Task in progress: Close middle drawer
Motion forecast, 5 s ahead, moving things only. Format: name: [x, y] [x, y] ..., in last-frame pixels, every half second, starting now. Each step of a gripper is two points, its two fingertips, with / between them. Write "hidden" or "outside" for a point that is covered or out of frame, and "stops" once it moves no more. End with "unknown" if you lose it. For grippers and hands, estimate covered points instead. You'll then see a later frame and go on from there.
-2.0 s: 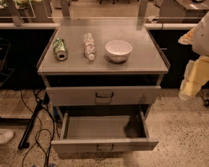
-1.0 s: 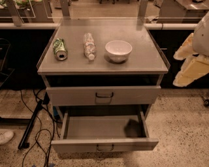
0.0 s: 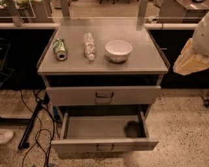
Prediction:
robot gripper: [174, 68]/[175, 72] [170, 85]/[171, 89] [167, 101]/[167, 106] [164, 114]/[164, 120] [162, 120]/[163, 125] [157, 134]/[158, 139] [153, 146]/[154, 150] [153, 147]/[154, 151] [147, 148]/[148, 152] [142, 150]/[143, 153] [142, 151]/[143, 154]

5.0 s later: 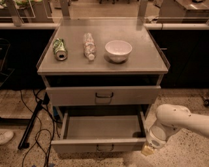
gray drawer with metal handle: [104, 131] [104, 131] [104, 131] [104, 131] [104, 130] [104, 129] [104, 129] [104, 127] [104, 124] stops
robot gripper: [142, 151]/[143, 154] [141, 149]/[143, 152] [142, 150]/[143, 153] [138, 151]/[140, 154] [135, 148]/[136, 151] [135, 147]/[136, 150] [135, 147]/[136, 150] [134, 142]/[135, 155] [134, 137]/[134, 160] [134, 140]/[135, 156] [134, 143]/[136, 152]

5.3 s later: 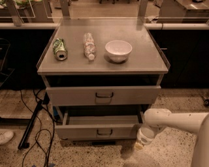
gray drawer with metal handle: [104, 122] [104, 122] [104, 122] [104, 122] [104, 122] [104, 122] [104, 122] [104, 119] [104, 116] stops
robot gripper: [134, 145]/[136, 149] [132, 143]/[133, 145] [130, 140]/[131, 142] [129, 137]/[131, 140] [128, 135]/[130, 138] [128, 134]/[129, 137] [127, 134]/[129, 136] [128, 129]/[126, 141] [128, 123]/[124, 146] [128, 126]/[125, 143] [126, 134]/[128, 137]

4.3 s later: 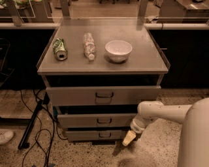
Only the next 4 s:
robot gripper: [128, 124]/[124, 145] [127, 132]/[127, 139] [126, 132]/[128, 135] [127, 129]/[128, 132] [127, 128]/[128, 130] [126, 127]/[128, 129] [124, 125]/[126, 128] [123, 125]/[124, 127] [122, 125]/[124, 127]

